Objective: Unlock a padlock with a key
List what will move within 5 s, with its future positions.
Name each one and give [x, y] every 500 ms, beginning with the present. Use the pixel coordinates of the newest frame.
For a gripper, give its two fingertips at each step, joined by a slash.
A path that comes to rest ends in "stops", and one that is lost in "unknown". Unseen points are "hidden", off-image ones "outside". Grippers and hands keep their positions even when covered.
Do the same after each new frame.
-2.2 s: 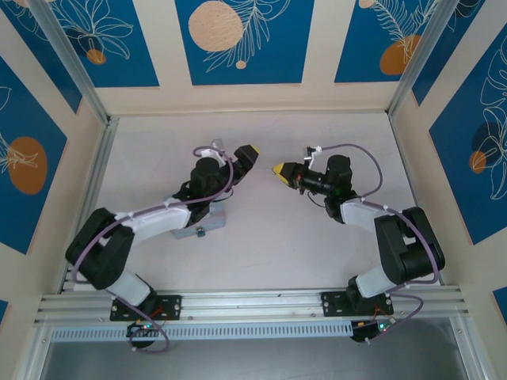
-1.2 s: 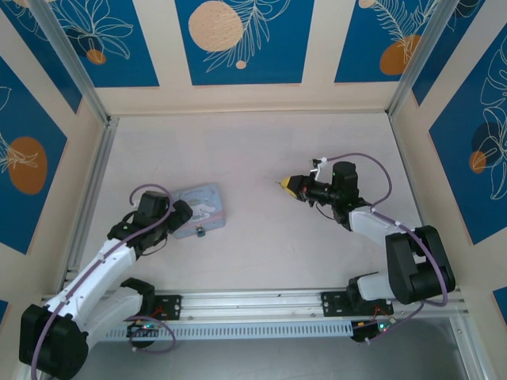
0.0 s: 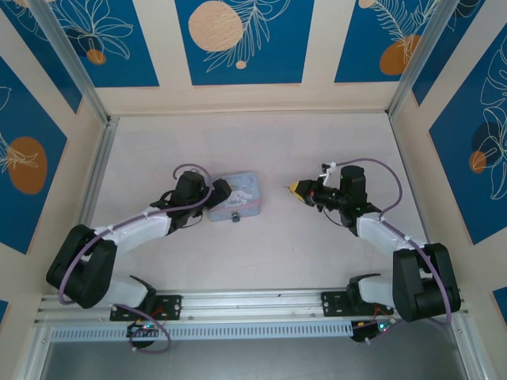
light blue tin box: [234, 196] [247, 192] [249, 191] [249, 191] [249, 190] [249, 188] [252, 184] stops
small blue padlock: [235, 217] [249, 213] [250, 212] [250, 212] hidden hidden hidden hidden hidden hidden hidden
small silver key: [287, 187] [288, 188] [285, 186] [270, 184] stops
robot's left gripper: [206, 200]/[227, 187] [221, 193]/[242, 181] [215, 191]/[237, 179] [227, 211]/[248, 209] [240, 216]/[257, 217] [243, 211]/[260, 213] [250, 205]/[266, 207] [255, 205]/[270, 205] stops
robot's right gripper: [296, 183]/[296, 183] [296, 185]/[296, 185] [292, 181]/[292, 182] [276, 180]/[276, 180] stops

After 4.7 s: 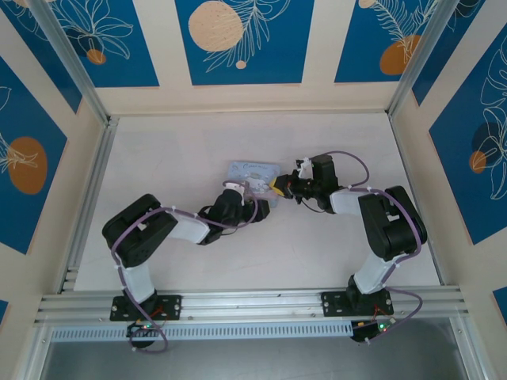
small silver key: [269, 184] [269, 184] [269, 184] [269, 184] [269, 184] [269, 184] [269, 184] [271, 180] [276, 207] stops
robot's left gripper: [253, 204]/[269, 203] [255, 204]/[268, 201] [253, 207]/[264, 202] [253, 207]/[262, 204] [254, 206]/[260, 204] [255, 205]/[259, 204] [257, 204]/[259, 203] [257, 205]/[259, 204] [257, 204]/[258, 204] [258, 202]/[258, 201] [259, 201]/[260, 200]
robot's right gripper: [274, 181]/[274, 181] [274, 181]/[274, 181] [274, 181]/[274, 181] [274, 180]/[274, 180] [274, 180]/[274, 180] [274, 180]/[274, 180] [274, 179]/[274, 180] [278, 176]/[278, 176] [282, 203]/[282, 203] [278, 205]/[279, 206] [277, 204]/[277, 204]

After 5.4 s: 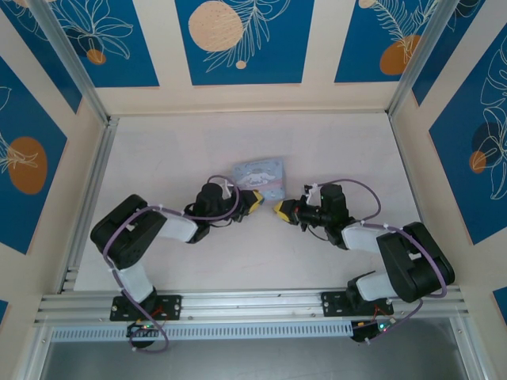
light blue tin box: [260, 181] [258, 179] [257, 179] [257, 179] [257, 179] [257, 179] [255, 177] [252, 175] [253, 174] [248, 172] [245, 171]
small blue padlock: [261, 201] [260, 198] [260, 198] [260, 198] [260, 198] [260, 197] [258, 195] [257, 193] [258, 192] [255, 190] [252, 188]
small silver key: [273, 208] [271, 206] [270, 202] [267, 200] [267, 200] [265, 199] [264, 198] [262, 196] [265, 193] [261, 190] [258, 187]
robot's left gripper: [261, 196]/[261, 195] [260, 193]/[260, 192] [260, 193]/[260, 192] [260, 193]/[260, 192] [260, 193]/[260, 192] [259, 192]/[260, 191] [258, 192]/[259, 191] [258, 189]/[258, 188] [258, 189]/[259, 188] [257, 188]/[257, 187] [252, 185]/[252, 184]
robot's right gripper: [279, 203]/[279, 203] [278, 200]/[278, 201] [277, 196]/[277, 196] [275, 195]/[275, 196] [274, 195]/[274, 195] [274, 194]/[274, 194] [272, 193]/[272, 194] [270, 189]/[270, 190] [272, 187]/[272, 187] [268, 184]/[268, 184] [262, 180]/[262, 180]

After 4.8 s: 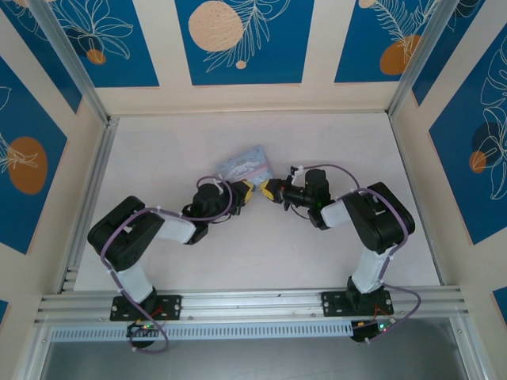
light blue tin box: [246, 171] [244, 170] [242, 169] [238, 167] [246, 174] [250, 179] [253, 184] [258, 184] stops
small blue padlock: [253, 188] [252, 188] [250, 188] [247, 184] [253, 192] [255, 198] [257, 203] [261, 204] stops
small silver key: [258, 188] [257, 186] [256, 185] [251, 183] [258, 196] [260, 203] [261, 209] hidden hidden hidden hidden
robot's left gripper: [254, 186]/[254, 185] [253, 186]/[253, 185] [252, 185]/[252, 184] [249, 182]/[249, 181] [255, 190]/[255, 189] [255, 201]/[255, 200] [258, 201]/[258, 201] [262, 202]/[262, 201] stops
robot's right gripper: [263, 181]/[263, 181] [262, 181]/[262, 181] [259, 179]/[260, 179] [254, 176]/[254, 177] [260, 184]/[262, 198] [270, 196]/[279, 204] [269, 207]/[281, 205] [269, 210]/[281, 206] [267, 206]/[277, 202] stops

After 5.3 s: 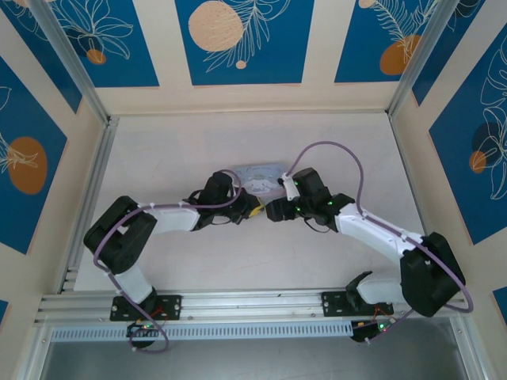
robot's left gripper: [262, 205]/[263, 204] [255, 214]/[260, 211] [238, 215]/[256, 204] [225, 203]/[247, 191] [217, 195]/[239, 182] [217, 196]/[239, 183] [219, 196]/[240, 183] [219, 196]/[240, 183] [216, 189]/[239, 178] [218, 193]/[245, 189] [219, 193]/[246, 189]
robot's right gripper: [272, 203]/[289, 200] [272, 214]/[287, 219] [265, 205]/[278, 213] [271, 185]/[281, 193] [265, 203]/[273, 206] [258, 205]/[267, 207] [257, 205]/[264, 206] [261, 205]/[262, 205] [270, 205]/[272, 205] stops

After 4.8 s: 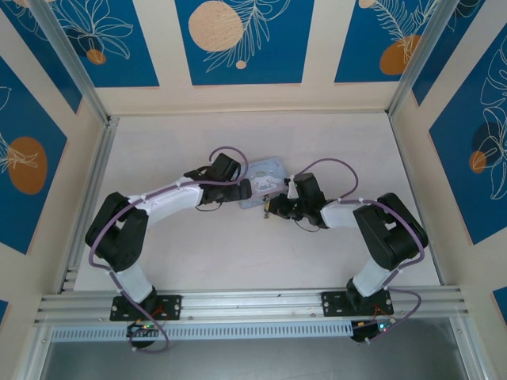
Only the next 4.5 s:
small blue padlock: [266, 208] [265, 209] [265, 208] [267, 206] [273, 199] [275, 198] [282, 190] [289, 183] [293, 200] [298, 212]
small silver key: [266, 216] [264, 215] [263, 214] [264, 212] [271, 206] [274, 204] [279, 197] [285, 189] [289, 203] [294, 218]
robot's left gripper: [218, 193]/[245, 190] [220, 193]/[246, 189] [222, 193]/[248, 189] [224, 193]/[250, 188] [227, 193]/[252, 187] [227, 192]/[253, 187] [229, 192]/[254, 186] [231, 191]/[256, 186] [230, 192]/[255, 186] [216, 194]/[243, 189]
robot's right gripper: [273, 203]/[274, 203] [273, 203]/[273, 203] [270, 203]/[271, 204] [275, 200]/[275, 200] [282, 192]/[282, 192] [280, 194]/[281, 194] [285, 190]/[285, 190] [296, 176]/[296, 177] [301, 194]/[301, 195] [305, 203]/[314, 217]

